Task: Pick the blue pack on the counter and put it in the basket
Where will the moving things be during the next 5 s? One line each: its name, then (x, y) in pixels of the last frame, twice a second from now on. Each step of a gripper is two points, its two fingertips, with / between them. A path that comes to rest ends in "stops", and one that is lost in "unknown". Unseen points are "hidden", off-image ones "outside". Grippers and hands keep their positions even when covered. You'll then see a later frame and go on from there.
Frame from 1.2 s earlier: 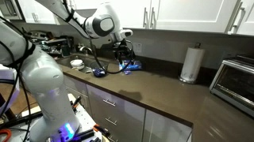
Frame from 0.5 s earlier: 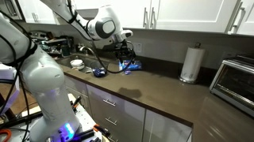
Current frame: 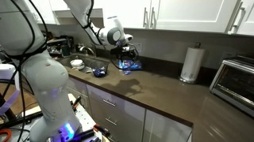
small blue snack pack: (127, 72) (127, 72) (127, 72) (127, 72) (127, 72) (127, 72) (127, 72) (128, 72) (126, 71) (123, 69) (118, 64)
gripper: (133, 61)/(123, 62) (131, 60)/(122, 61) (131, 62)/(122, 63) (130, 70)/(121, 70) (132, 69)/(124, 70) (134, 69)/(126, 70) (133, 71)/(126, 72) (131, 72)/(127, 72) (129, 71)/(127, 71) (128, 70)/(126, 71) (121, 64)/(119, 65)

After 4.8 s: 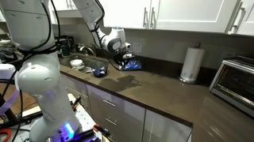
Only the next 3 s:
small blue snack pack: (121, 67) (113, 59) (108, 57) (104, 64) (102, 70) stops
gripper: (124, 68)/(123, 68) (115, 59)/(114, 59) (108, 58)/(106, 58) (105, 60)/(103, 60) (105, 59)/(98, 60) (108, 59)/(99, 60) (109, 59)/(99, 60)

